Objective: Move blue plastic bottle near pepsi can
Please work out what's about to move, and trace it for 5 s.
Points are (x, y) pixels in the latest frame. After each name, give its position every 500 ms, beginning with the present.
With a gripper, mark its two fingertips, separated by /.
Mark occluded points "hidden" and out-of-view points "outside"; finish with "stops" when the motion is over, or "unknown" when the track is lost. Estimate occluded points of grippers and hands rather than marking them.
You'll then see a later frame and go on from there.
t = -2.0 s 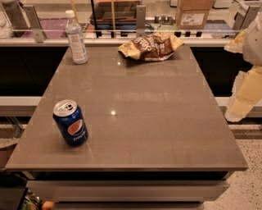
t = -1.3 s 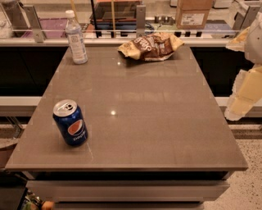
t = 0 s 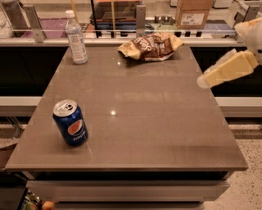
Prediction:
robot gripper with yellow fingers: (201, 83)/(235, 27) (183, 67)/(224, 15) (167, 54)/(211, 8) (160, 48)/(202, 4) (144, 39)/(181, 0) (125, 34)/(162, 0) (105, 29)/(143, 1) (90, 27)/(129, 5) (78, 28)/(115, 10) (78, 32)/(116, 11) (78, 32)/(114, 10)

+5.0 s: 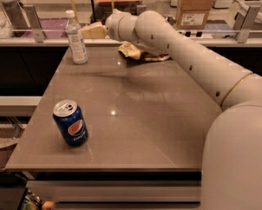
robot gripper with yellow fingers: (78, 32)/(114, 10) (74, 30)/(107, 6) (70, 26)/(102, 2) (64, 25)/(95, 4) (57, 25)/(89, 7) (52, 26)/(86, 11) (49, 29)/(83, 14) (50, 32)/(80, 19) (53, 30)/(73, 21) (54, 29)/(71, 22) (54, 29)/(70, 22)

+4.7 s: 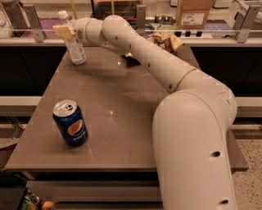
clear plastic bottle with white cap: (72, 40) (72, 41) (75, 37) (80, 33) (89, 32) (100, 33) (111, 37) (122, 45) (132, 53) (140, 60) (139, 62)
robot gripper with yellow fingers: (54, 29)/(70, 22) (53, 29)/(69, 22) (57, 25)/(73, 19) (63, 21)/(80, 14) (72, 19)/(89, 13) (82, 20)/(100, 14) (94, 23)/(112, 17) (105, 30)/(125, 23) (116, 39)/(137, 32) (123, 47)/(146, 38) (120, 49)/(145, 40)

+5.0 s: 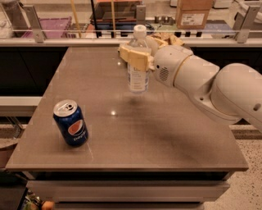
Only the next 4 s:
clear plastic bottle with white cap: (139, 62) (137, 65) (132, 73) (125, 84) (114, 95) (105, 99) (96, 103) (95, 103) (94, 104)
robot gripper with yellow fingers: (120, 49)/(145, 40) (117, 52)/(141, 41) (112, 60)/(135, 49) (105, 72)/(127, 59) (93, 84)/(116, 71) (83, 90)/(107, 75) (72, 95)/(97, 78) (71, 96)/(97, 78) (67, 98)/(96, 77)

